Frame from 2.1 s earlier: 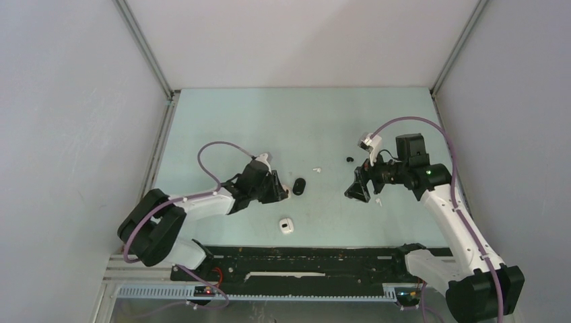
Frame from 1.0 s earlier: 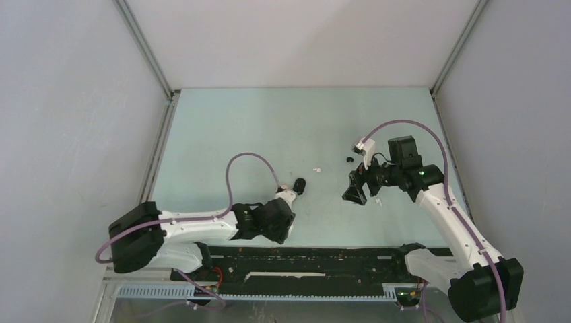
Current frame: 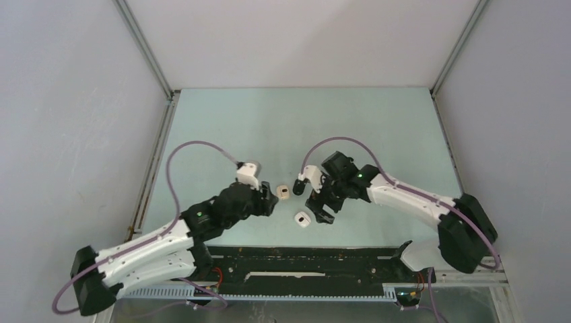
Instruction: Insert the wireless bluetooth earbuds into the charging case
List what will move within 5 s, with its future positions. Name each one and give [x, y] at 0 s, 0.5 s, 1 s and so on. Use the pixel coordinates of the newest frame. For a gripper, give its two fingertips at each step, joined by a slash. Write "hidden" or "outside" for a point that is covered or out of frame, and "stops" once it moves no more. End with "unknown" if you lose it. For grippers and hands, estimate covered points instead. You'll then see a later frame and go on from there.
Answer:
robot's left gripper: [264, 195]/[278, 199] [243, 192]/[258, 192] [243, 193]/[258, 193] [259, 195]/[272, 197] [287, 202]/[297, 207] [297, 206]/[303, 209] [304, 208]/[307, 209] [306, 212]/[308, 216] stops
robot's right gripper: [318, 220]/[325, 201] [297, 223]/[305, 205] [300, 226]/[308, 211] [304, 221]/[308, 210] [305, 213]/[307, 202] [305, 214]/[306, 202] [308, 215]/[309, 202] [322, 208]/[321, 192] [322, 226]/[319, 213] [315, 219]/[313, 207] [313, 217]/[313, 212]

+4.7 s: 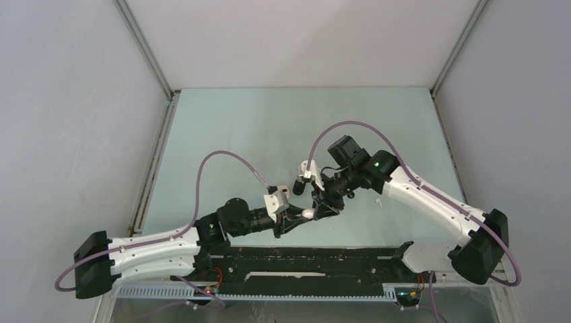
robot's right gripper: [313, 218]/[312, 211] [315, 216]/[314, 211] [316, 217]/[315, 212] [316, 218]/[315, 213] [315, 205]/[314, 197] [339, 178]/[342, 170] [373, 200]/[378, 195] stops

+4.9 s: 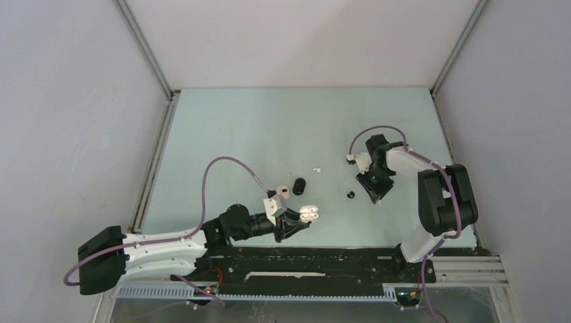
white charging case: [309, 213] [309, 213] [309, 213] [317, 200] [313, 190] [305, 185] [304, 183] stops
white earbud: [378, 202] [377, 198] [376, 194] [359, 156] [341, 164] [326, 174] [315, 178] [311, 178] [310, 179] stops
robot's left gripper: [308, 219]/[309, 224] [308, 219]/[309, 223] [308, 219]/[309, 223] [316, 206]/[318, 210] [312, 195]/[315, 199] [306, 189]/[309, 193] stops
robot's right gripper: [374, 202]/[379, 198] [376, 202]/[379, 200] [371, 192]/[374, 190] [358, 156]/[360, 153] [340, 172]/[342, 167] [325, 173]/[327, 169] [314, 179]/[316, 175] [310, 180]/[312, 176] stops

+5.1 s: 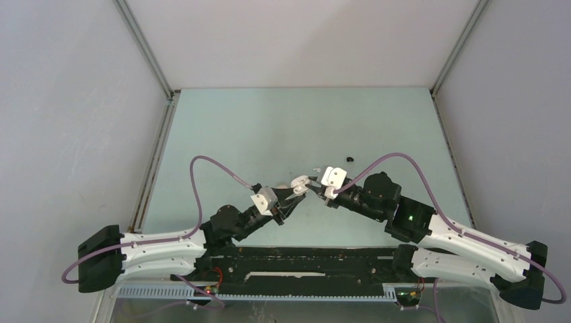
white charging case: [300, 185] [299, 185] [299, 185] [298, 186] [293, 186] stops
white earbud: [307, 181] [305, 183] [304, 185] [302, 186] [297, 186] stops
robot's left gripper: [302, 190]/[305, 194] [302, 190]/[305, 194] [302, 190]/[305, 194] [300, 192]/[303, 196] [295, 192]/[298, 195] [290, 193]/[293, 196] stops
robot's right gripper: [306, 183]/[307, 179] [305, 185]/[307, 179] [303, 191]/[307, 180] [313, 195]/[321, 168] [337, 173]/[344, 162] [338, 184]/[344, 179] [316, 175]/[323, 173] [315, 169]/[322, 167] stops

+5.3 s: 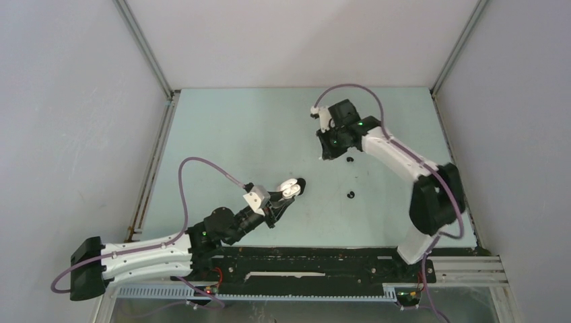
white charging case: [290, 188] [293, 188] [296, 189] [297, 192] [299, 192] [299, 193] [300, 193] [302, 197] [304, 201] hidden hidden
white earbud: [294, 188] [297, 189] [300, 189] hidden hidden hidden hidden hidden [309, 203] hidden hidden
white earbud: [321, 159] hidden hidden hidden hidden hidden hidden hidden [302, 205] hidden hidden
robot's left gripper: [291, 194]/[294, 197] [296, 194]/[299, 197] [297, 195]/[300, 199] [299, 198]/[302, 201] [301, 198]/[303, 202] [301, 199]/[303, 202] [301, 199]/[304, 203] [301, 200]/[304, 204] [304, 206]/[306, 210] [308, 208]/[310, 212] [309, 210]/[311, 214]
robot's right gripper: [325, 156]/[326, 156] [325, 158]/[325, 157] [308, 174]/[308, 173] [300, 186]/[300, 185] [298, 191]/[298, 190] [298, 193]/[297, 192] [297, 196]/[297, 194] [308, 204]/[301, 184] [314, 189]/[312, 182] [319, 217]/[312, 204] [315, 216]/[307, 204]

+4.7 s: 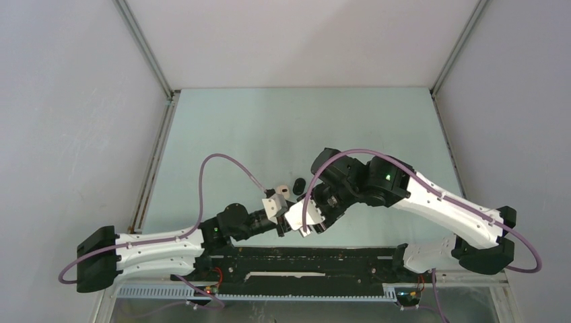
white charging case: hidden hidden hidden [308, 206] [309, 205] [312, 197] [302, 177] [292, 165] [293, 169] stops
robot's left gripper: [309, 209]/[311, 214] [309, 209]/[311, 214] [309, 209]/[311, 213] [310, 210]/[312, 214] [309, 209]/[311, 213] [311, 204]/[313, 207] [296, 177]/[300, 179] [292, 173]/[296, 172] [293, 174]/[296, 173] [284, 179]/[292, 176] [257, 177]/[267, 174]
robot's right gripper: [316, 217]/[308, 204] [315, 216]/[307, 204] [314, 214]/[307, 201] [322, 204]/[316, 180] [322, 220]/[313, 197] [340, 193]/[342, 173] [350, 187]/[361, 174] [345, 186]/[354, 173] [340, 190]/[349, 175] [334, 191]/[344, 177] [305, 187]/[319, 172]

